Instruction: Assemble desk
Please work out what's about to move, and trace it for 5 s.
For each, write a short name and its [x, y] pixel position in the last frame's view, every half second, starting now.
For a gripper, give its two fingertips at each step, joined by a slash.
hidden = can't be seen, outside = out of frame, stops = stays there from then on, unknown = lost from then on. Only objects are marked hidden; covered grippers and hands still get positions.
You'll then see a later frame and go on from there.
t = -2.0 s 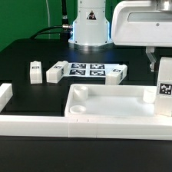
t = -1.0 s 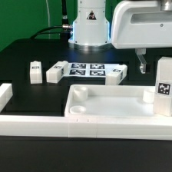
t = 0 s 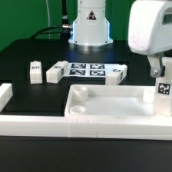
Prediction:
gripper: [160, 75]/outside [163, 75]/outside [165, 73]/outside [160, 73]/outside [159, 72]/outside [154, 71]/outside [149, 72]/outside [152, 74]/outside [160, 74]/outside [165, 74]/outside [166, 73]/outside

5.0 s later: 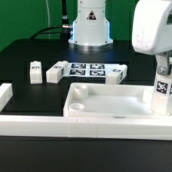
white desk leg: [163, 86] [163, 86] [165, 86] [157, 86] [158, 85] [159, 85] stops
white desk top: [120, 103] [120, 103] [120, 102] [113, 100] [114, 100] stops
gripper: [166, 73]/outside [162, 73]/outside [160, 72]/outside [152, 71]/[169, 74] [144, 69]/outside [136, 43]/[170, 45] [137, 44]/outside [127, 41]/[159, 43] [118, 45]/[148, 46] [105, 57]/[131, 60] [102, 66]/[127, 70]

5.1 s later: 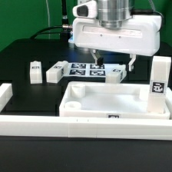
white desk leg: [116, 75] [116, 75] [116, 75] [116, 75] [116, 75] [116, 75] [116, 75] [116, 75] [115, 72] [115, 62] [117, 56]
gripper: [101, 66]/[126, 69] [93, 64]/[118, 68] [93, 66]/[118, 68] [95, 69]/[120, 70] [102, 71]/[126, 73] [101, 70]/[124, 72] [101, 74]/[124, 76] [107, 75]/[118, 76] [107, 74]/[118, 75] [109, 57]/[121, 57] [110, 55]/[121, 55]

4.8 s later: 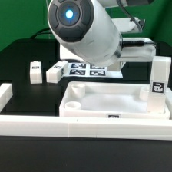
white desk leg: [117, 62] [118, 48] [120, 57] [109, 56] [97, 55] [91, 56] [79, 60] [78, 61] [76, 67] [74, 72] [73, 75]
gripper: [109, 60]/[121, 60] [109, 43]/[122, 42] [111, 46]/[125, 45] [106, 36]/[121, 34] [99, 37]/[114, 36] [82, 39]/[97, 37] [71, 39]/[86, 39] [69, 40]/[85, 40] [66, 48]/[83, 47] [65, 51]/[81, 51] [64, 55]/[80, 55]

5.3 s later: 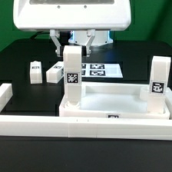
white desk leg: [159, 84] [158, 84] [156, 84] [153, 83] stops
white desk top: [114, 101] [114, 101] [112, 101] [108, 101] stops
white desk leg: [73, 77] [72, 78] [70, 79] [68, 79] [67, 79] stops
gripper: [64, 55]/[80, 55] [65, 56]/[81, 57] [62, 59]/[78, 59] [62, 59]/[77, 60] [55, 51]/[90, 52] [53, 44]/[91, 44] [55, 50]/[92, 49] [57, 51]/[93, 48] [53, 51]/[90, 50] [52, 53]/[89, 51] [48, 61]/[83, 60]

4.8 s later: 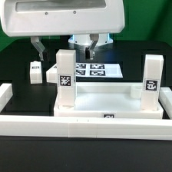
white desk leg: [152, 83] [152, 83] [153, 82] [157, 82] [164, 84] stops
white desk top: [108, 101] [108, 101] [109, 101] [113, 101] [119, 102] stops
white desk leg: [66, 79] [66, 79] [66, 79] [70, 79] [76, 80] [79, 80] [78, 80] stops
gripper: [49, 59]/[85, 58] [53, 62]/[78, 61] [57, 62]/[73, 61] [62, 61]/[75, 62] [71, 61]/[80, 64] [77, 60]/[83, 66] [71, 59]/[91, 66] [63, 61]/[94, 64] [56, 64]/[93, 63] [65, 64]/[88, 63] [69, 64]/[85, 63]

